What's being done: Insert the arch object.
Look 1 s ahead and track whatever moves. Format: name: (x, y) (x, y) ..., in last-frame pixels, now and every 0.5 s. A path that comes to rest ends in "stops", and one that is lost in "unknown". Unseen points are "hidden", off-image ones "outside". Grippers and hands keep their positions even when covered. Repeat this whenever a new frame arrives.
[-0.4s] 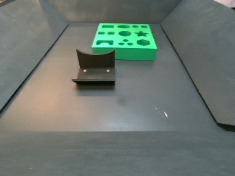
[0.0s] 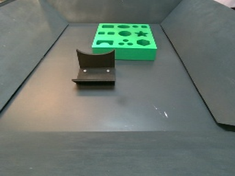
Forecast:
green arch block: hidden (113, 4) (104, 22)

